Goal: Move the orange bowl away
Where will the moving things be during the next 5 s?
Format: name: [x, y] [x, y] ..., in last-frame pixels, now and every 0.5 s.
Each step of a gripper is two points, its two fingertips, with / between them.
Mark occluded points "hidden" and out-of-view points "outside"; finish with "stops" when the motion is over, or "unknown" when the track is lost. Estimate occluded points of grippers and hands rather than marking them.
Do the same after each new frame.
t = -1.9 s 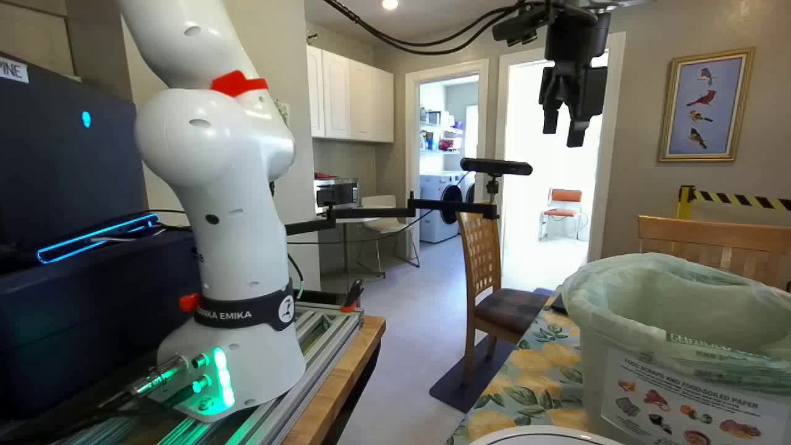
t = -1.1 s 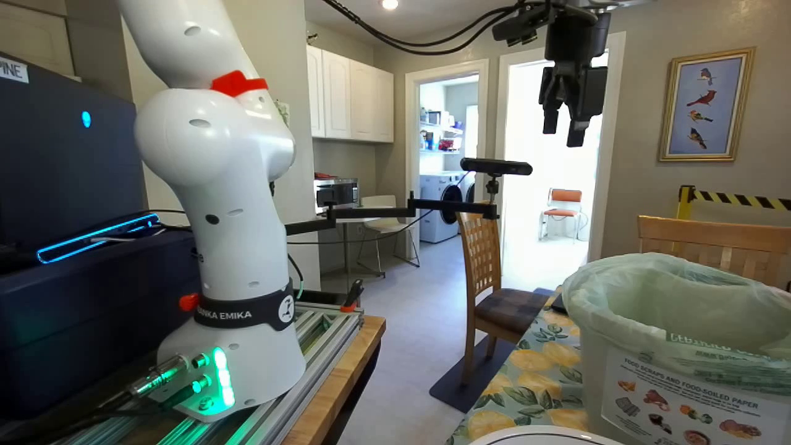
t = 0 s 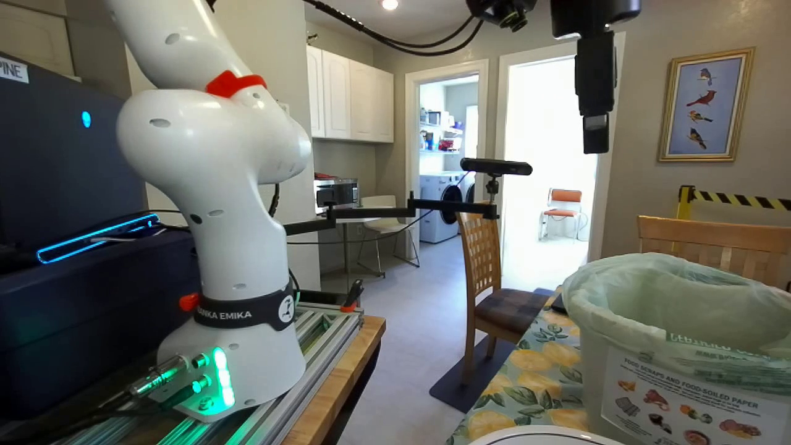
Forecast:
gripper: [598, 153]/[596, 138] [580, 203]/[600, 182] [578, 208]/[600, 186] [578, 208]/[600, 186] [578, 208]/[600, 186] [578, 207]/[600, 186] [535, 193]/[558, 175] [513, 180]/[537, 164] [513, 181]/[537, 165] [507, 189]/[536, 175] [523, 256]/[553, 235]

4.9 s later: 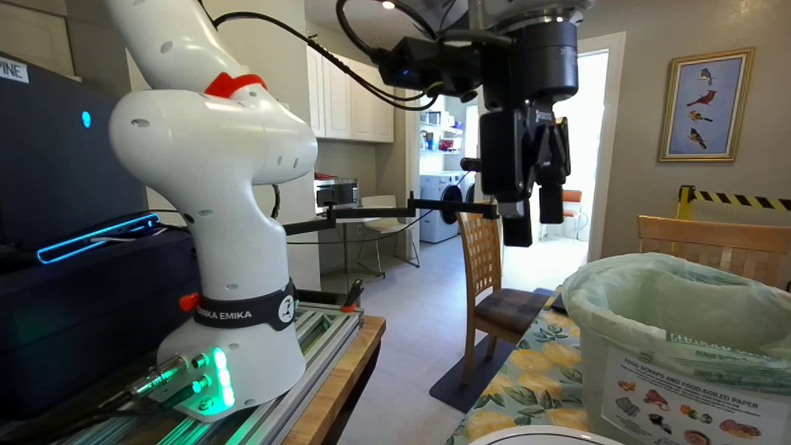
gripper: [519, 245]/[550, 225] [540, 331]/[572, 297] [539, 356]/[573, 316] [539, 356]/[573, 316] [539, 356]/[573, 316] [539, 356]/[573, 316] [539, 356]/[573, 316] [536, 357]/[570, 317] [537, 365]/[564, 329] [595, 391]/[605, 349] [633, 439]/[639, 387]

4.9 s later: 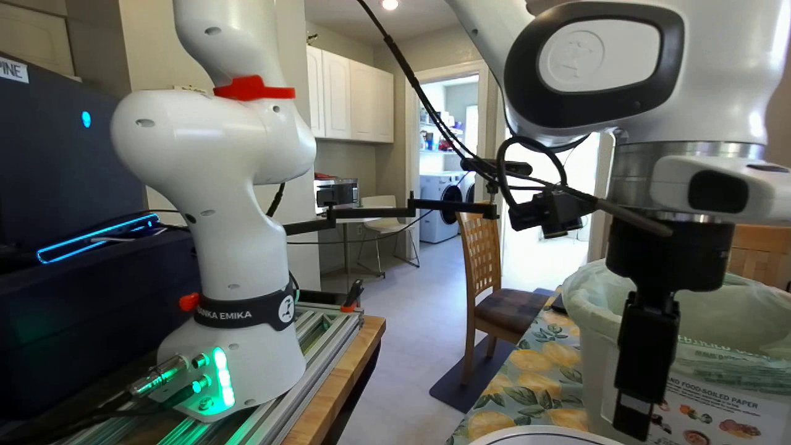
gripper: [631, 435]/[638, 384] [635, 440]/[641, 388] [635, 440]/[641, 388] [635, 441]/[641, 389] [638, 434]/[647, 381] outside/[683, 431] outside outside outside outside outside

